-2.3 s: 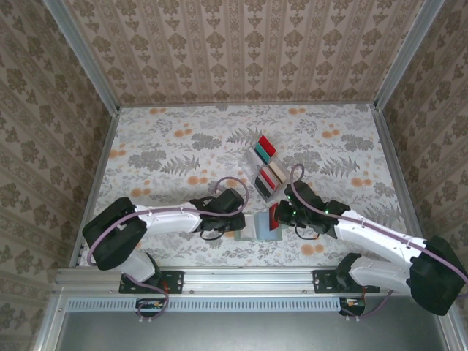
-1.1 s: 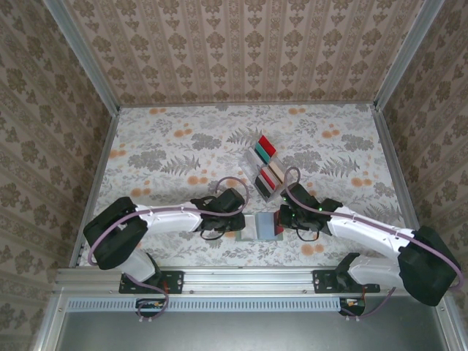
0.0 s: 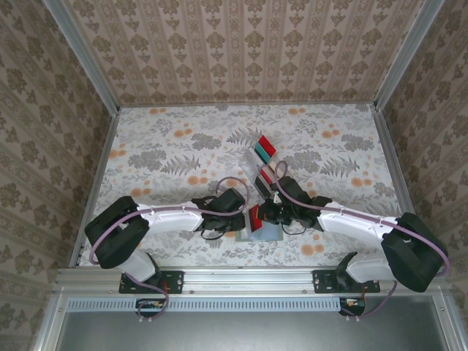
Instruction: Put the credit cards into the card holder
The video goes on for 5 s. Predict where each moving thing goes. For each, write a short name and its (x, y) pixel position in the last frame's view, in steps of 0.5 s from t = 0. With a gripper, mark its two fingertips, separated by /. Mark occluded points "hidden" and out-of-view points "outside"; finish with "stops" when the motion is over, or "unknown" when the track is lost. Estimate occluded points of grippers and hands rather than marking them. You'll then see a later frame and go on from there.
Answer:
robot's right gripper: (258, 215)/(258, 215) (261, 214)/(261, 214) (265, 216)/(266, 216) (260, 218)/(260, 218) (259, 218)/(260, 218) (266, 217)/(267, 218) (263, 221)/(264, 221) (261, 222)/(262, 222) (254, 222)/(255, 223) (256, 223)/(258, 224) (252, 224)/(254, 225)

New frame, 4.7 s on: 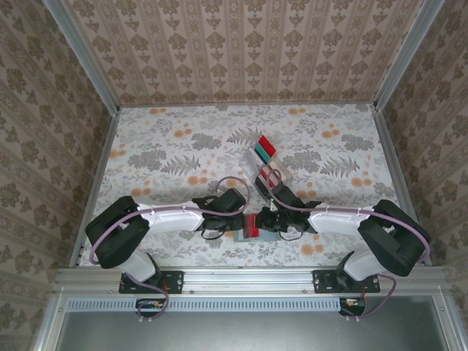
robot's left gripper: (233, 223)/(240, 222) (233, 223)/(243, 222) (233, 223)/(243, 222) (233, 223)/(241, 222) (233, 223)/(241, 222) (233, 223)/(244, 221) (224, 214)/(240, 211) (210, 209)/(229, 203) (206, 210)/(225, 204) (203, 212)/(221, 205) (203, 211)/(221, 205)
robot's right gripper: (255, 224)/(257, 225) (251, 223)/(253, 224) (249, 224)/(251, 225) (252, 222)/(257, 223) (266, 225)/(270, 226) (265, 215)/(274, 215) (270, 187)/(278, 186) (260, 183)/(267, 180) (260, 186)/(267, 182) (261, 185)/(267, 180) (263, 181)/(265, 179)

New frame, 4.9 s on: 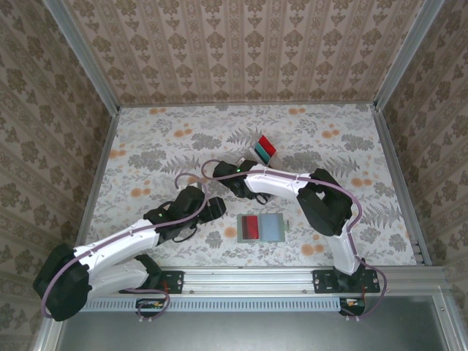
black credit card: hidden hidden hidden hidden hidden hidden (268, 183) (268, 185) (263, 185) (256, 184) (251, 182)
robot's left gripper: (203, 211)/(221, 205) (203, 212)/(221, 205) (202, 212)/(220, 205) (202, 212)/(220, 205) (202, 213)/(220, 206) (202, 213)/(221, 206) (206, 207)/(224, 200) (216, 204)/(233, 197) (225, 198)/(241, 190) (242, 182)/(250, 173) (250, 172)/(250, 171)
robot's right gripper: (263, 181)/(266, 179) (261, 184)/(266, 179) (263, 183)/(267, 179) (265, 181)/(268, 179) (265, 180)/(267, 178) (264, 180)/(265, 179) (268, 176)/(268, 175) (280, 187)/(280, 187) (269, 192)/(269, 192) (264, 180)/(264, 180) (259, 179)/(260, 179)

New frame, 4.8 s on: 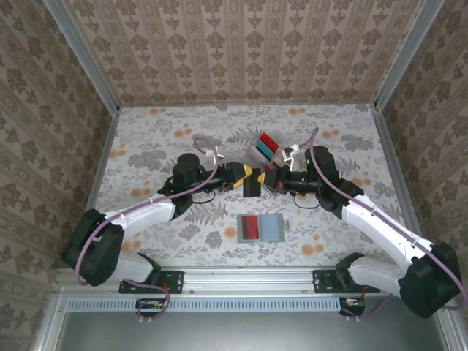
black credit card: (252, 183) (251, 180) (250, 178) (249, 178) (249, 179) (244, 183) (234, 193) (228, 198) stops
black credit card: hidden hidden hidden hidden (253, 174) (261, 173) (270, 178) (270, 183) stops
robot's left gripper: (248, 175)/(251, 171) (248, 170)/(248, 170) (246, 168)/(246, 168) (245, 169)/(246, 168) (244, 169)/(245, 168) (242, 173)/(242, 173) (224, 187)/(224, 187) (221, 192)/(221, 192) stops
robot's right gripper: (260, 179)/(260, 179) (256, 176)/(260, 179) (248, 179)/(252, 183) (251, 178)/(255, 180) (256, 175)/(257, 176) (262, 172)/(263, 173) (270, 171)/(272, 171) (270, 181)/(271, 180) (268, 179)/(270, 177) (267, 180)/(270, 177) (266, 177)/(272, 173)

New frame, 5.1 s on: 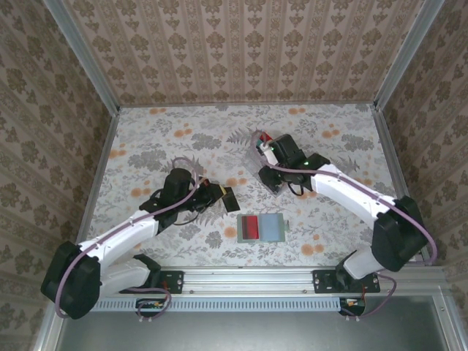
black credit card: (230, 200) (237, 193) (243, 188) (244, 186) (242, 183) (245, 180) (246, 180) (248, 194) (253, 208) (257, 218) (256, 222)
robot's left gripper: (224, 192)/(224, 192) (232, 184)/(232, 184) (237, 180)/(237, 180) (237, 178)/(237, 178) (237, 181)/(240, 177) (239, 180)/(241, 177) (241, 178)/(241, 178) (244, 197)/(244, 197) (248, 212)/(248, 212) (253, 218)/(253, 218) (251, 221)/(251, 221)
robot's right gripper: (264, 175)/(270, 172) (248, 188)/(255, 190) (245, 185)/(250, 188) (247, 181)/(249, 182) (248, 177)/(248, 177) (252, 175)/(252, 176) (254, 174)/(255, 175) (270, 202)/(276, 204) (275, 218)/(282, 219) (285, 227)/(291, 228) (286, 228)/(292, 229)

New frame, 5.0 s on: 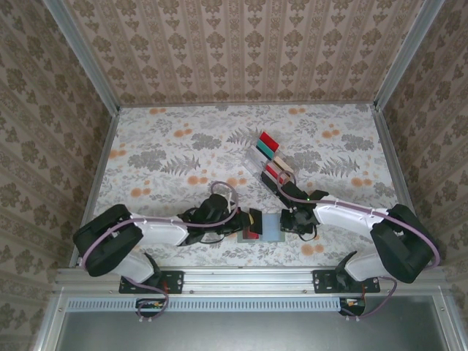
red credit card: (250, 227) (250, 227) (250, 227) (250, 227) (250, 227) (250, 227) (250, 227) (243, 226) (235, 223) stops
black credit card: (256, 222) (255, 224) (258, 226) (260, 226) (264, 227) (265, 227) (269, 227) (263, 225) (254, 222) stops
green card holder: (261, 228) (261, 228) (261, 228) (261, 228) (261, 228) (261, 228) (261, 228) (254, 226) (246, 224) stops
robot's left gripper: (251, 221)/(251, 221) (251, 223)/(251, 223) (253, 226)/(253, 225) (256, 226)/(257, 226) (259, 228)/(261, 227) (256, 227)/(263, 226) (259, 228)/(266, 227) (261, 228)/(269, 228) (243, 220)/(257, 219) (215, 207)/(233, 202) (210, 200)/(231, 194)
robot's right gripper: (286, 228)/(292, 229) (286, 229)/(292, 230) (286, 228)/(292, 230) (285, 229)/(292, 230) (285, 229)/(291, 230) (285, 229)/(291, 230) (285, 228)/(291, 230) (285, 228)/(291, 229) (268, 222)/(273, 223) (274, 194)/(284, 195) (282, 164)/(293, 161)

